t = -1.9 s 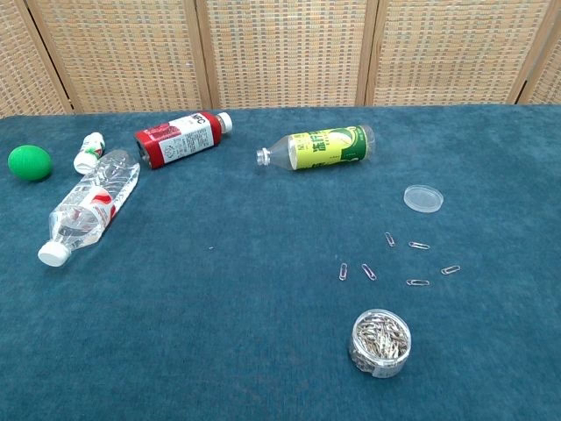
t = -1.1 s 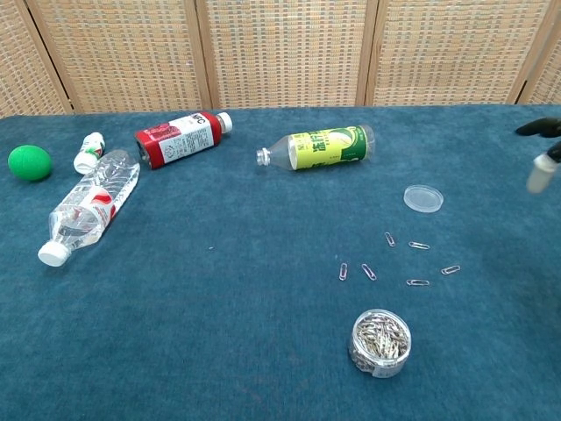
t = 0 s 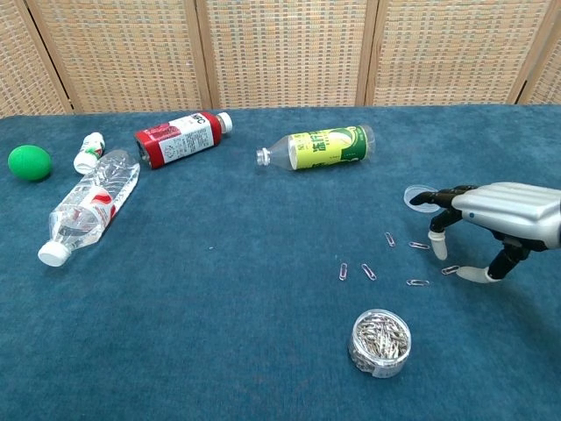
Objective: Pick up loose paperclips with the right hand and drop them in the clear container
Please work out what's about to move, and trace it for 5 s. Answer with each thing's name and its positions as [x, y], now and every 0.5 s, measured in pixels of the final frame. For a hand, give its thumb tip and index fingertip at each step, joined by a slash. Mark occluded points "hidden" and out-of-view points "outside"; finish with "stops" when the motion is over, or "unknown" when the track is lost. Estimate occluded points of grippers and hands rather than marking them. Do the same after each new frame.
silver paperclip: [451, 270] [451, 270] [450, 271] [448, 268] [434, 260] [402, 283] [377, 317] [381, 331] stops
five-fingered robot hand: [458, 272]/[443, 259] [458, 276]/[446, 265] [453, 274]/[446, 268] [445, 271]/[443, 267] [430, 264]/[429, 260] [399, 287]/[397, 284] [375, 320]/[371, 317] [392, 339]/[381, 324] [392, 303]/[359, 269] [412, 276]/[395, 250] [419, 281]/[411, 264]

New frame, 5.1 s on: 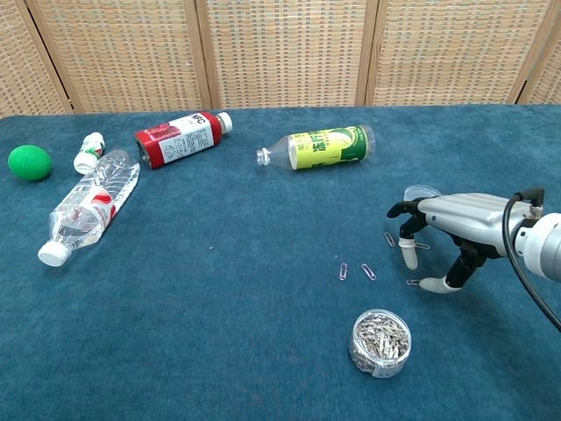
silver paperclip: [418, 282] [418, 282] [418, 282] [415, 282] [412, 277] [400, 271] [382, 307] [375, 330] stops
five-fingered robot hand: [420, 283]/[413, 268] [422, 289]/[416, 277] [422, 290]/[416, 279] [419, 289]/[418, 282] [414, 281]/[416, 276] [402, 275]/[405, 269] [384, 309]/[386, 303] [377, 332]/[375, 323] [380, 315]/[366, 299] [382, 256]/[373, 241] [395, 241]/[389, 228]

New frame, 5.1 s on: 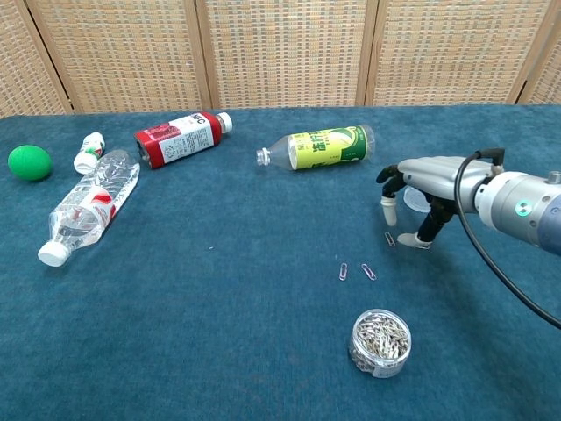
silver paperclip: [419, 246] [419, 246] [419, 246] [419, 246] [418, 238] [413, 218] [395, 262] [385, 312] [381, 337] stops
five-fingered robot hand: [398, 238]/[392, 225] [415, 244]/[411, 232] [418, 247]/[413, 236] [416, 249]/[415, 241] [416, 242]/[415, 239] [411, 222]/[410, 219] [394, 264]/[391, 263] [385, 314]/[381, 313] [382, 338]/[378, 337] [380, 332]/[376, 326] [475, 238]/[421, 172]

